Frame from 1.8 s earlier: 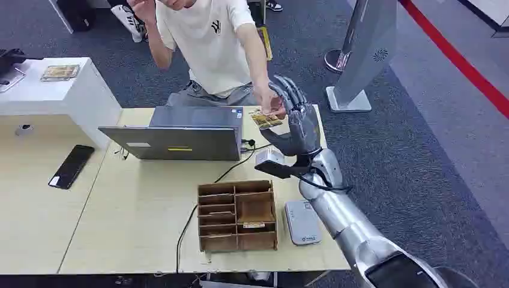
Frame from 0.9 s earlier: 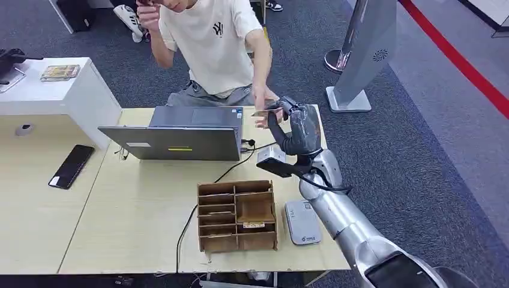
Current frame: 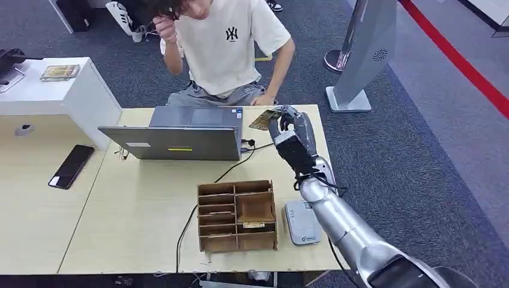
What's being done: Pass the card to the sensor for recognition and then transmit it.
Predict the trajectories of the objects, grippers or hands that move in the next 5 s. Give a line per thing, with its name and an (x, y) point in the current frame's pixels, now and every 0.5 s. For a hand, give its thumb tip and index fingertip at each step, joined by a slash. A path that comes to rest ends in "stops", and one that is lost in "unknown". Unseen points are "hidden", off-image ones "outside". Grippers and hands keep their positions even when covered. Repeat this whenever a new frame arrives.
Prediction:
gold hotel card: (265, 119) (280, 129) (295, 138) (300, 150) (303, 161) (306, 171) (311, 179) (315, 185) (313, 190) (311, 196) (316, 207)
gray robot hand: (273, 120)/(272, 113) (288, 130)/(288, 123) (302, 140)/(304, 134) (306, 151)/(310, 146) (310, 162)/(314, 157) (312, 172)/(317, 166) (317, 180)/(322, 174) (321, 185)/(325, 179) (320, 189)/(323, 183) (317, 195)/(320, 188) (320, 203)/(322, 196)
human hand on the left: (169, 21)/(161, 18) (173, 24)/(166, 20) (177, 29)/(171, 26) (181, 75)/(177, 79) (179, 102)/(175, 109) (174, 104)/(169, 111) stops
human hand on the right: (254, 100)/(252, 106) (254, 100)/(252, 106) (255, 100)/(252, 106) (258, 101)/(256, 106) (261, 102)/(259, 107) stops

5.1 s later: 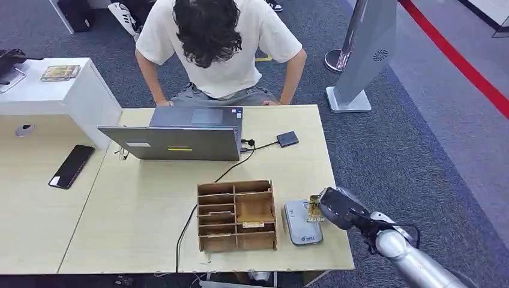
gold hotel card: (317, 208) (316, 215) (310, 218) (307, 218) stops
gray robot hand: (321, 204)/(322, 197) (319, 208)/(322, 201) (314, 209)/(317, 203) (311, 209)/(314, 203) (310, 209)/(314, 203) (308, 210)/(312, 203) stops

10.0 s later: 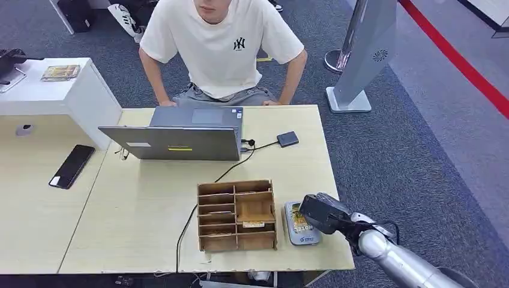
gold hotel card: (301, 217) (301, 216) (294, 187) (285, 157) (255, 124) (224, 94) (209, 87) (217, 99) hidden hidden hidden
gray robot hand: (303, 208)/(307, 202) (302, 207)/(306, 200) (299, 182)/(302, 175) (295, 155)/(293, 148) (267, 121)/(263, 114) (233, 89)/(231, 81) (216, 84)/(213, 76) (222, 102)/(218, 95) (223, 115)/(218, 93) (224, 129)/(217, 91) (227, 153)/(231, 106)
human hand on the left: (177, 104)/(172, 111) (177, 104)/(172, 111) (176, 104)/(171, 111) (175, 104)/(170, 111) (174, 104)/(170, 111) (173, 104)/(169, 111) (173, 104)/(169, 111) (173, 103)/(169, 110) (175, 103)/(171, 109) (178, 103)/(173, 109) (190, 109)/(181, 121)
human hand on the right: (264, 103)/(262, 107) (263, 103)/(262, 107) (263, 103)/(262, 107) (261, 103)/(261, 107) (236, 87)/(232, 87) (221, 86)/(212, 84) (222, 86)/(226, 96) (230, 95)/(231, 102) (233, 93)/(236, 101) (236, 92)/(240, 99) (241, 90)/(246, 100)

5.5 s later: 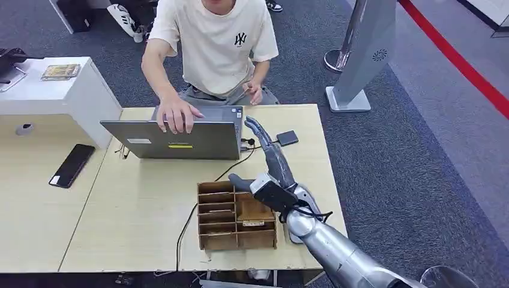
gold hotel card: (249, 92) (235, 104) (230, 103) hidden (225, 88) (223, 91) (228, 93) (257, 88) (266, 103) hidden hidden
gray laptop: (181, 134) (180, 133) (179, 126) (179, 121) stops
gray robot hand: (231, 177)/(246, 122) (241, 175)/(242, 156) (247, 179)/(246, 174) (249, 184)/(249, 179) (250, 186)/(250, 180) (250, 185)/(251, 178) (252, 190)/(247, 174) (254, 194)/(247, 172) (254, 195)/(247, 173) (250, 197)/(244, 176) (246, 198)/(242, 177)
human hand on the left: (203, 116)/(189, 132) (176, 113)/(160, 124) (165, 104)/(150, 111) (188, 93)/(178, 99) (220, 86)/(215, 92) (217, 90)/(212, 95) (223, 90)/(218, 95) (227, 89)/(222, 94) (227, 89)/(222, 94) (224, 90)/(218, 95) (219, 91)/(213, 96)
human hand on the right: (245, 88)/(252, 101) (235, 100)/(244, 112) (231, 100)/(240, 111) (227, 91)/(232, 97) (227, 88)/(232, 93) (227, 90)/(234, 95) (227, 89)/(236, 95) (257, 81)/(263, 87) (259, 96)/(267, 98) (244, 93)/(250, 98) (233, 91)/(239, 98)

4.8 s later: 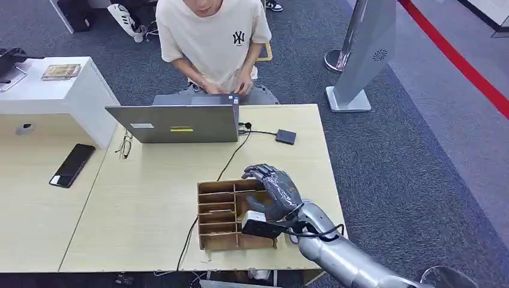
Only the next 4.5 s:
gold hotel card: (253, 196) (253, 196) (251, 194) (249, 191) (249, 191) (249, 187) (250, 184) (250, 177) (250, 169) (247, 156)
gray robot hand: (247, 197)/(243, 177) (245, 199)/(241, 178) (245, 196)/(242, 182) (245, 192)/(242, 187) (244, 192)/(242, 187) (245, 185)/(243, 180) (246, 178)/(244, 174) (247, 170)/(245, 165) (248, 160)/(247, 155) (246, 147)/(244, 142)
human hand on the left: (222, 91)/(216, 95) (216, 84)/(212, 92) (214, 80)/(211, 89) (211, 79)/(205, 85) (200, 53)/(202, 60) (201, 53)/(203, 60) (202, 52)/(203, 60) (214, 81)/(212, 87) (217, 89)/(212, 94) (210, 92)/(204, 96)
human hand on the right: (235, 91)/(239, 97) (233, 90)/(239, 97) (232, 89)/(238, 96) (231, 90)/(236, 96) (229, 91)/(237, 97) (232, 91)/(238, 97) (234, 91)/(238, 97) (234, 91)/(237, 97) (235, 84)/(238, 90) (241, 106)/(252, 109)

